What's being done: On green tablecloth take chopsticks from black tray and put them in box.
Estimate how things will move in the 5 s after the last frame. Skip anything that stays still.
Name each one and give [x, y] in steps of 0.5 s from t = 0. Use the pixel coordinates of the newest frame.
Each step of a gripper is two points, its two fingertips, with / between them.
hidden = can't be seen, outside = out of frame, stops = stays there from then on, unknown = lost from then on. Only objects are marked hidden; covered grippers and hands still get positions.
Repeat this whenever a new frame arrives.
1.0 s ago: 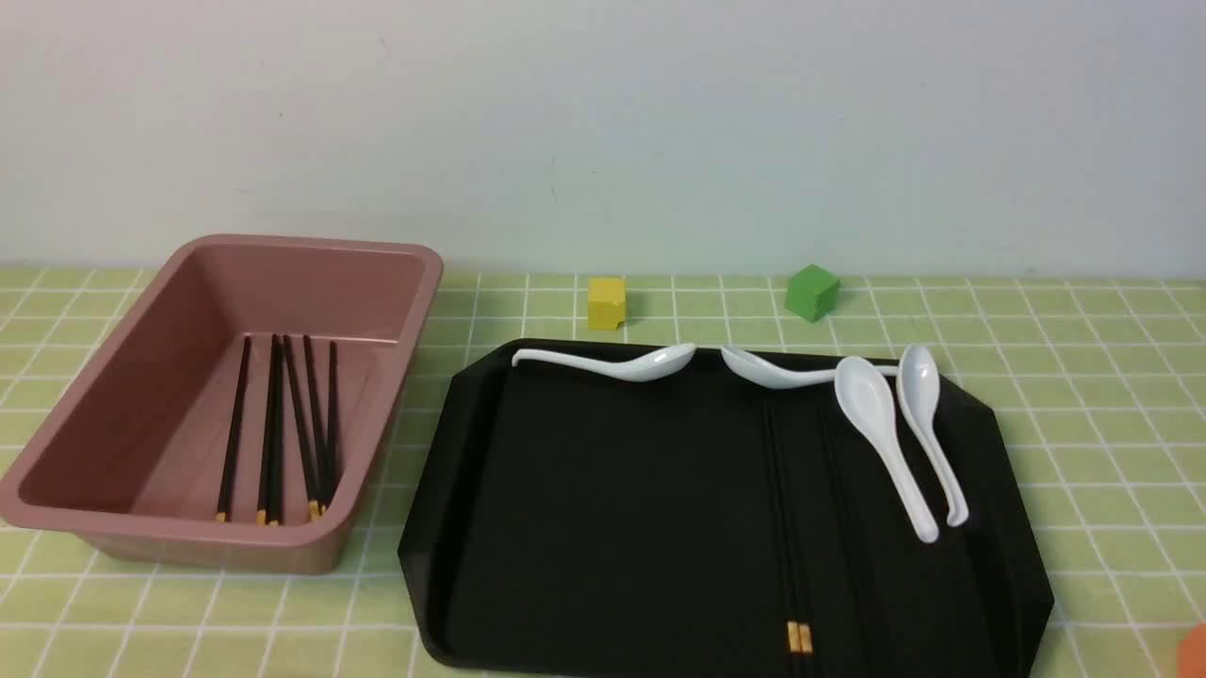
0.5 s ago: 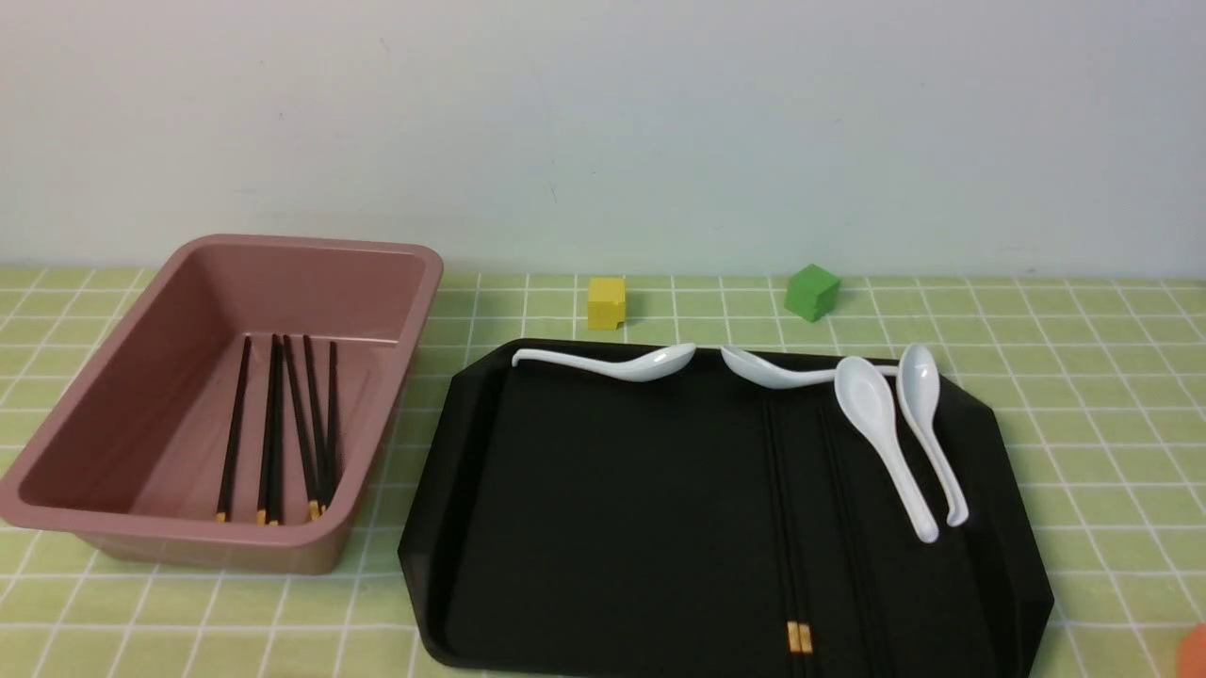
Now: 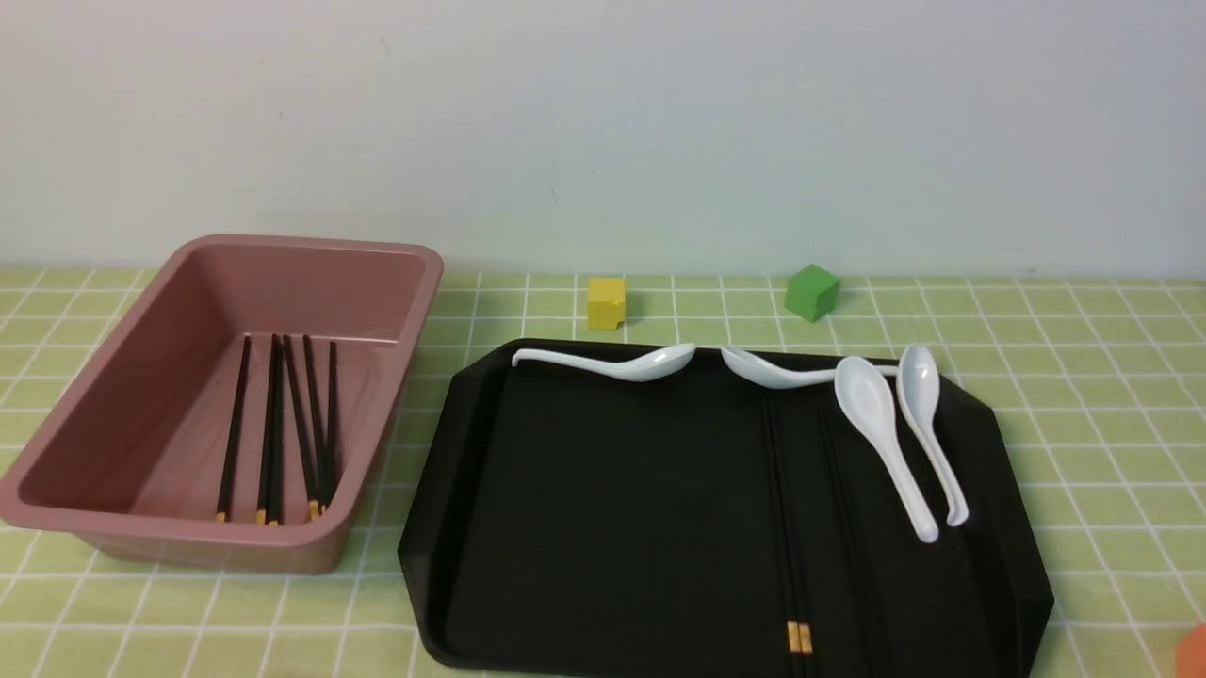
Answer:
black chopsticks with gold bands: [786, 531] [786, 531] [786, 531] [786, 531] [786, 531] [786, 531] [786, 531] [786, 532] [787, 534] [680, 460] [546, 367]
robot's right gripper: outside outside outside outside outside [999, 633]/[1002, 634] [765, 517]/[800, 515] [758, 591]/[813, 584] [778, 604]/[810, 600] [831, 609]/[853, 601] [556, 422]/[576, 422]

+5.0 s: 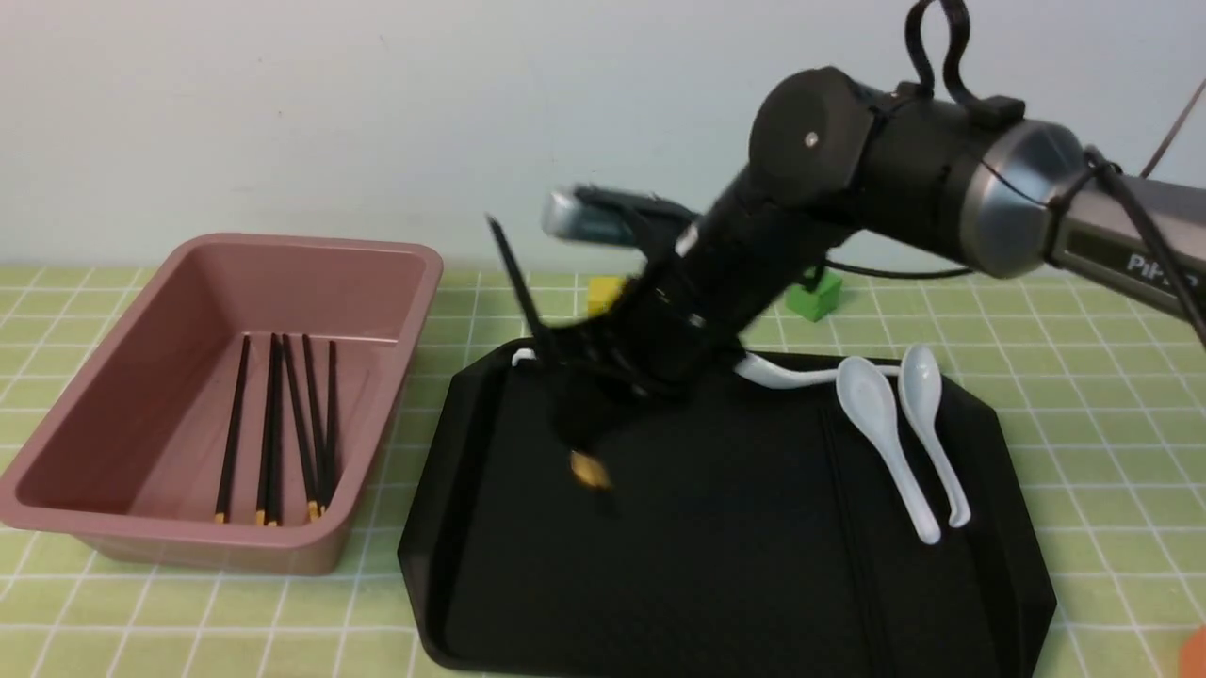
black chopsticks with gold bands: [546, 367] [243, 275] [281, 433] [292, 431] stops
robot's right gripper: [556, 422]/[576, 422] [250, 377]/[272, 372] [235, 383]/[266, 370] [729, 259]/[729, 259] [1174, 320]/[1176, 319] [1181, 525]/[1184, 524] [1196, 506]/[1201, 504] [1195, 514]/[1203, 512] outside outside outside

